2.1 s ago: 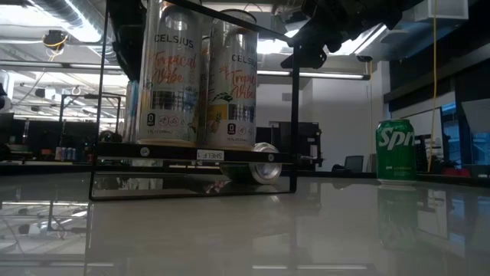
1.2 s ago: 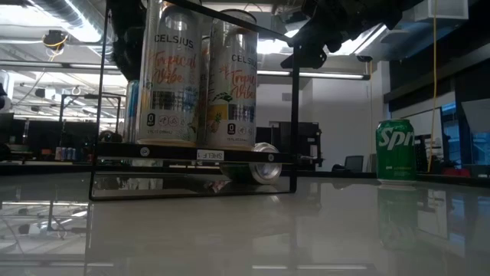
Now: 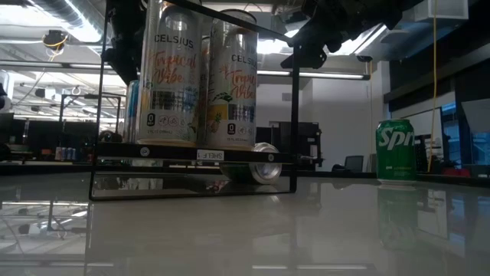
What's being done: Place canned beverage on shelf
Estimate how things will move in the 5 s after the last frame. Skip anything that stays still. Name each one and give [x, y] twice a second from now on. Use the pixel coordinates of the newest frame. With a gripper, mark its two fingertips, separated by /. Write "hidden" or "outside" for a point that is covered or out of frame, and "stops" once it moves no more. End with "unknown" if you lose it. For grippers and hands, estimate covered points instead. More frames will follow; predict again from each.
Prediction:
robot's left gripper: [138, 94]/[153, 90] [140, 93]/[151, 90] [142, 93]/[150, 91] [144, 93]/[147, 91] [144, 93]/[148, 91] [143, 93]/[148, 92] [143, 93]/[149, 92] [141, 82]/[147, 78] [135, 64]/[140, 54] [129, 48]/[129, 29] [144, 31]/[142, 14]

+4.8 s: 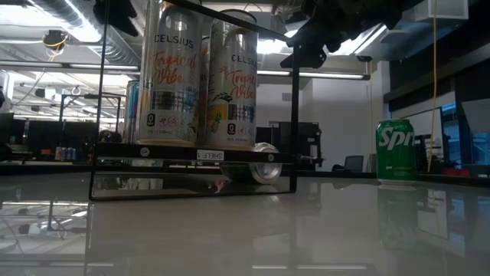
robot's left gripper: [138, 36]/[137, 19] [147, 27]/[145, 9] [146, 26]/[145, 6] stops
robot's right gripper: [287, 45]/[281, 66] [285, 50]/[282, 70] [282, 43]/[283, 71] [268, 95]/[283, 117] [261, 125]/[279, 144] [252, 140]/[273, 155] [251, 148]/[273, 160] [261, 155]/[282, 161] [248, 143]/[266, 150] [242, 158]/[260, 166] [248, 166]/[262, 170]

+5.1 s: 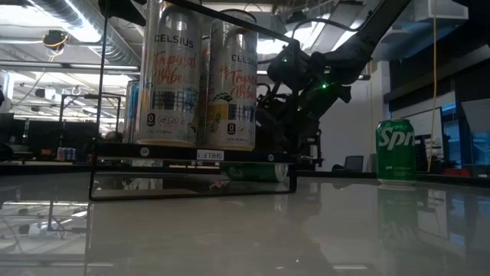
green Sprite can: [254, 163] [255, 145] [256, 102] [258, 61] [260, 48] [263, 32] [265, 15] [266, 15] [268, 13] stops
robot's left gripper: [147, 25]/[146, 5] [150, 22]/[150, 1] [159, 13]/outside outside outside [219, 2]/outside [231, 13]/outside [234, 13]/outside [247, 12]/outside [248, 9]/outside [250, 13]/outside
robot's right gripper: [248, 166]/[261, 170] [249, 157]/[262, 165] [255, 95]/[266, 109] [253, 36]/[254, 62] [253, 32]/[253, 59] [261, 13]/[254, 45] [269, 4]/[257, 38] [269, 3]/[257, 37] outside/[258, 34] stops

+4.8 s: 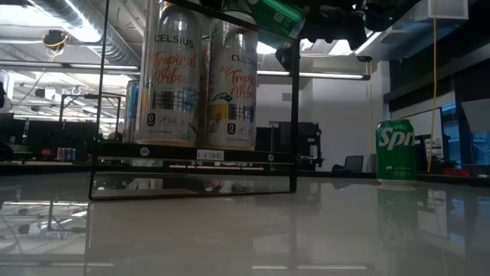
green Sprite can: [269, 10] [269, 9] [271, 9] [282, 3] hidden hidden hidden hidden hidden [295, 0] hidden
robot's left gripper: [250, 12]/outside [258, 22]/outside [259, 27]/[256, 8] [268, 0]/outside outside outside outside outside outside outside outside
robot's right gripper: outside/[257, 33] outside/[257, 33] outside/[261, 33] outside/[274, 21] outside outside outside outside outside/[274, 5] outside/[272, 4] outside/[269, 18]

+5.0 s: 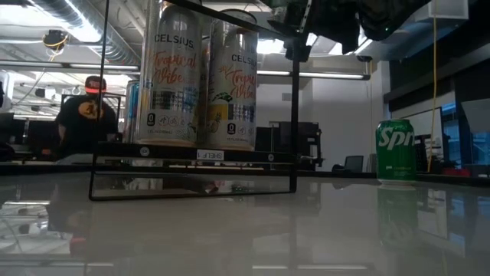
green Sprite can: hidden hidden hidden [128, 37] [126, 85] [131, 109] [131, 111] stops
robot's left gripper: outside outside [137, 7]/outside [119, 39]/[133, 23] [116, 86]/[133, 75] [120, 106]/[139, 97] [122, 108]/[144, 100] [122, 108]/[145, 100] [124, 108]/[146, 101] [124, 108]/[147, 101] [126, 104]/[151, 93]
robot's right gripper: outside/[269, 19] outside/[268, 26] outside/[268, 44] stops

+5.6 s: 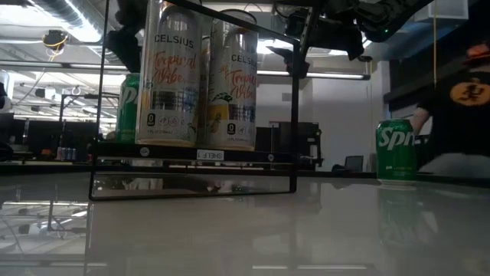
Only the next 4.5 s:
green Sprite can: [138, 113] [138, 113] [138, 113] [138, 113] [138, 113] [138, 113] [155, 113] [157, 114] hidden hidden
robot's left gripper: [141, 80]/[165, 63] [139, 55]/[152, 31] [91, 50]/[96, 35] [87, 100]/[92, 95] [97, 119]/[101, 119] [121, 117]/[122, 117] [144, 115]/[144, 115] [140, 118]/[140, 118] [129, 101]/[129, 101] [130, 76]/[130, 76]
robot's right gripper: [276, 2]/[267, 46] [276, 2]/[267, 46] [273, 6]/[265, 49] [272, 7]/[264, 50] [272, 7]/[264, 50] [272, 7]/[264, 50] [272, 7]/[264, 50] [272, 7]/[264, 50] [265, 24]/[259, 64] [257, 70]/[263, 91]

